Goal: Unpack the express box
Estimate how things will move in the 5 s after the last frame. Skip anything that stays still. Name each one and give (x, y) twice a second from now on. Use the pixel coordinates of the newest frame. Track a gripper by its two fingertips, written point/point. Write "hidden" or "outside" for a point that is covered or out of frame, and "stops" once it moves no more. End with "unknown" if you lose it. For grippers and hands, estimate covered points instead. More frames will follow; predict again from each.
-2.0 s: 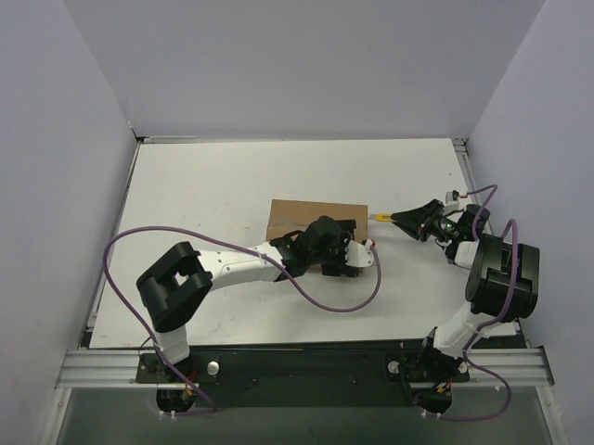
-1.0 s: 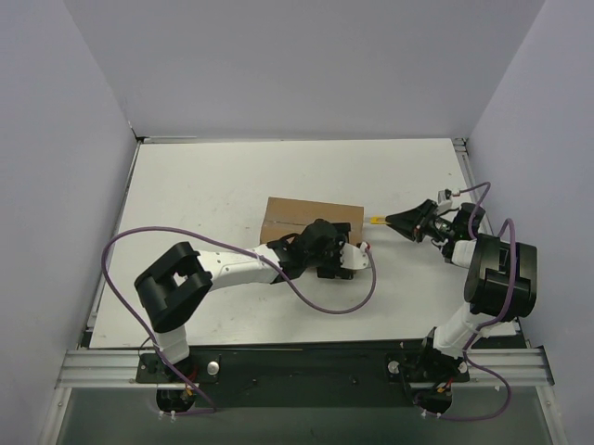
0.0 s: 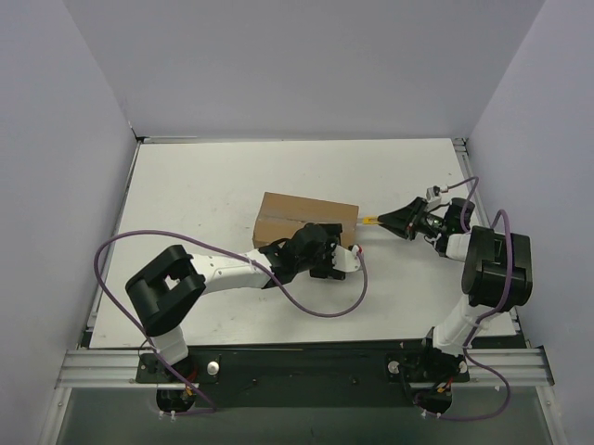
brown cardboard box: (305, 228) (314, 219) (323, 210) (325, 210) (325, 210) (325, 210) (325, 210) (325, 210) (325, 210) (320, 212) (315, 216)
yellow utility knife: (380, 221) (377, 228) (374, 236) (399, 239) hidden hidden hidden hidden (400, 266) stops
left gripper: (341, 226)/(339, 276) (336, 220)/(337, 269) (332, 214)/(334, 261) (320, 210)/(328, 259) (305, 208)/(316, 251) (287, 209)/(297, 236) (277, 207)/(287, 226) (271, 203)/(282, 218) (265, 198)/(276, 210) (265, 195)/(270, 212) (267, 196)/(268, 220)
right gripper: (378, 217)/(378, 222) (372, 225)/(372, 231) (365, 234)/(366, 239) (392, 237)/(394, 242) (405, 245)/(409, 251) (399, 258)/(407, 266) (386, 254)/(396, 264) (370, 243)/(380, 253) (354, 231)/(364, 243) (355, 215)/(363, 226) (355, 218)/(360, 229)

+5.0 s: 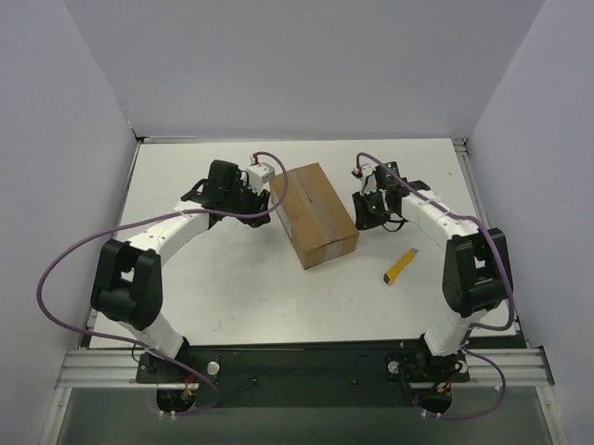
blue glasses case: hidden hidden hidden hidden hidden hidden hidden (322, 209) (318, 207) (313, 206) (310, 208)
plaid glasses case: hidden hidden hidden hidden hidden hidden hidden (307, 212) (303, 211) (298, 210) (295, 211)
left gripper: (267, 197)/(267, 221) (284, 190)/(292, 199) (290, 200)/(295, 207) (290, 200)/(295, 206) (290, 199)/(295, 206) (290, 199)/(295, 206) (290, 198)/(296, 204) (291, 198)/(297, 203) (275, 190)/(280, 197) (261, 185)/(265, 192) (260, 189)/(264, 196)
right gripper: (355, 219)/(360, 229) (337, 199)/(346, 209) (310, 200)/(322, 219) (297, 199)/(311, 219) (296, 199)/(311, 218) (299, 197)/(314, 217) (321, 196)/(334, 216) (342, 194)/(355, 216) (332, 187)/(343, 209) (320, 182)/(330, 203) (316, 185)/(325, 206)

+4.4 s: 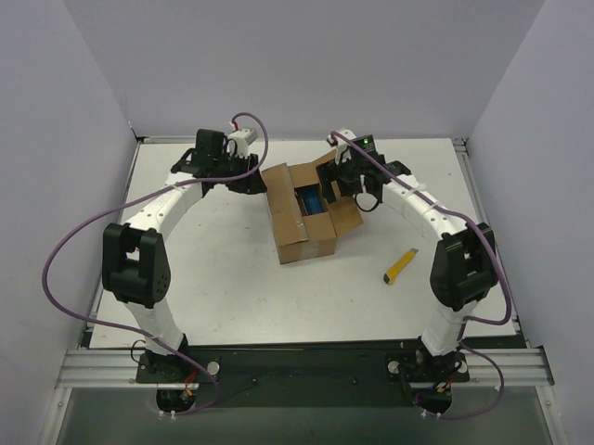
brown cardboard box: (308, 211) (305, 214) (301, 216) (298, 219) (298, 230) (310, 240) (314, 244) (316, 242) (319, 238) (315, 235) (317, 228)
blue glasses case: (314, 206) (311, 208) (308, 209) (305, 211) (310, 219) (319, 224) (321, 228) (322, 226) (322, 222) (321, 216) (323, 210)
plaid glasses case: (299, 210) (296, 211) (293, 213) (290, 214) hidden hidden hidden hidden (313, 237) (311, 232) (310, 224)
left gripper: (262, 184)/(265, 191) (260, 188)/(264, 195) (259, 192)/(263, 199) (258, 196)/(262, 203) (265, 191)/(270, 198) (270, 182)/(273, 187) (274, 213)/(278, 218) (272, 228)/(274, 234) (269, 246)/(269, 253) (276, 269)/(275, 277) (290, 255)/(290, 262)
right gripper: (321, 181)/(331, 202) (317, 184)/(326, 205) (313, 187)/(322, 208) (309, 190)/(317, 211) (317, 209)/(322, 217) (320, 214)/(327, 219) (321, 218)/(328, 222) (322, 215)/(330, 219) (324, 210)/(332, 214) (322, 205)/(331, 209) (324, 202)/(333, 207)

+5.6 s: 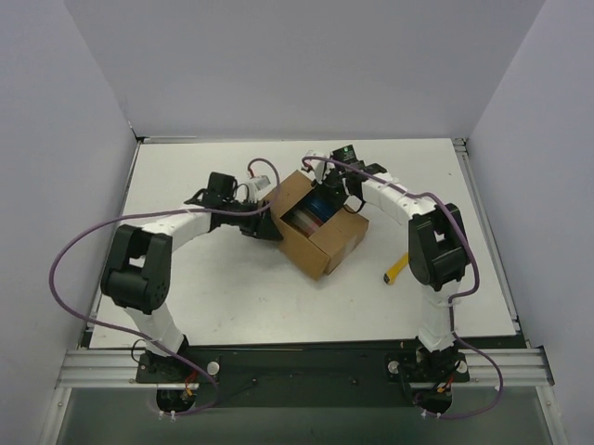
brown cardboard box: (315, 225) (310, 229) (309, 230) (308, 228) (300, 224) (298, 221) (306, 227) (318, 232) (318, 233) (318, 233) (323, 245)
blue glasses case: (322, 209) (318, 216) (316, 219) (315, 217) (309, 213) (309, 212) (314, 217) (323, 222) (324, 222) (325, 222) (326, 231)
plaid glasses case: (307, 222) (304, 231) (303, 234) (302, 232) (297, 227) (298, 225) (305, 233) (315, 237) (316, 237) (316, 237) (314, 243)
left gripper: (279, 234)/(280, 240) (290, 213)/(285, 219) (302, 218)/(293, 223) (298, 221)/(289, 226) (274, 197)/(266, 202) (257, 185)/(250, 190) (260, 202)/(255, 208) (267, 209)/(263, 215) (283, 211)/(279, 216) (292, 211)/(287, 216) (289, 216)/(285, 220)
right gripper: (327, 199)/(335, 205) (319, 193)/(330, 203) (333, 192)/(344, 206) (342, 207)/(351, 223) (338, 227)/(348, 241) (338, 231)/(348, 245) (335, 233)/(347, 248) (331, 237)/(341, 253) (332, 236)/(342, 251) (333, 235)/(343, 250) (323, 225)/(339, 240)

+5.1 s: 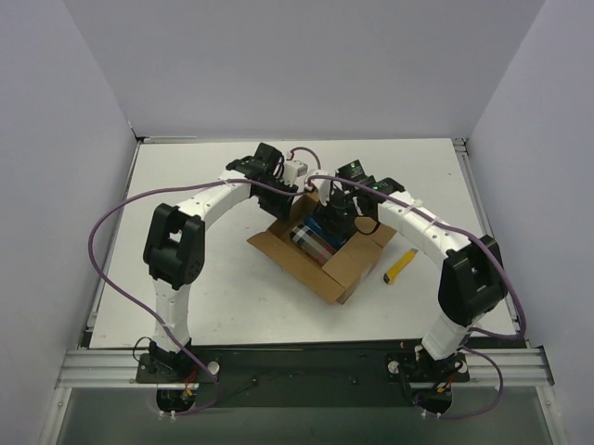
blue glasses case: (326, 233) (326, 232) (326, 232) (324, 231) (315, 239) (316, 242) (316, 242) (317, 237) (349, 214) (411, 200) (427, 218)
plaid glasses case: (314, 245) (314, 245) (314, 245) (312, 245) (304, 253) (303, 255) stops
right gripper: (320, 222)/(338, 237) (318, 225)/(336, 241) (316, 231)/(333, 244) (319, 227)/(333, 237) (313, 239)/(326, 242) (311, 246)/(325, 238) (311, 246)/(325, 238) (316, 241)/(328, 232) (346, 219)/(357, 210) (400, 204)/(411, 195) (399, 218)/(410, 210)

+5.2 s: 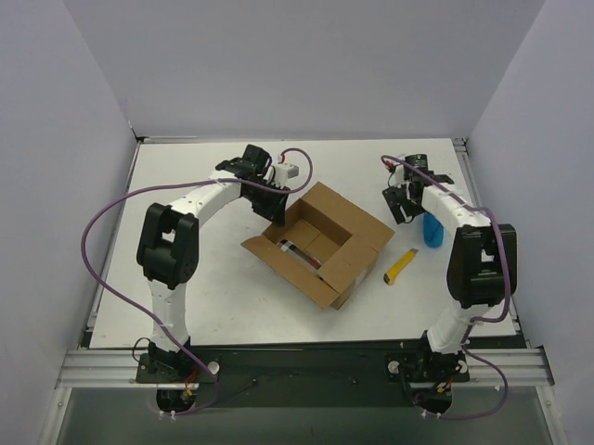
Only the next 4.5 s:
brown cardboard box: (319, 247) (319, 247) (315, 252) (312, 257) (314, 253) (315, 255) (317, 247) (319, 235) (308, 229) (305, 233)
plaid glasses case: (300, 258) (300, 258) (298, 261) (294, 263) (297, 259) (300, 261) (312, 228) (340, 168) (395, 198) (415, 227)
left gripper: (284, 222)/(279, 225) (284, 222)/(279, 225) (282, 223)/(278, 227) (280, 226)/(275, 230) (280, 226)/(276, 229) (279, 225)/(274, 229) (280, 220)/(276, 224) (283, 213)/(278, 216) (271, 208)/(266, 211) (268, 210)/(263, 215)
right gripper: (398, 222)/(410, 216) (344, 218)/(362, 217) (296, 260)/(316, 265) (293, 267)/(307, 259) (295, 262)/(309, 254) (295, 265)/(308, 255) (307, 236)/(321, 224) (333, 179)/(349, 166) (388, 205)/(402, 194) (409, 235)/(416, 221)

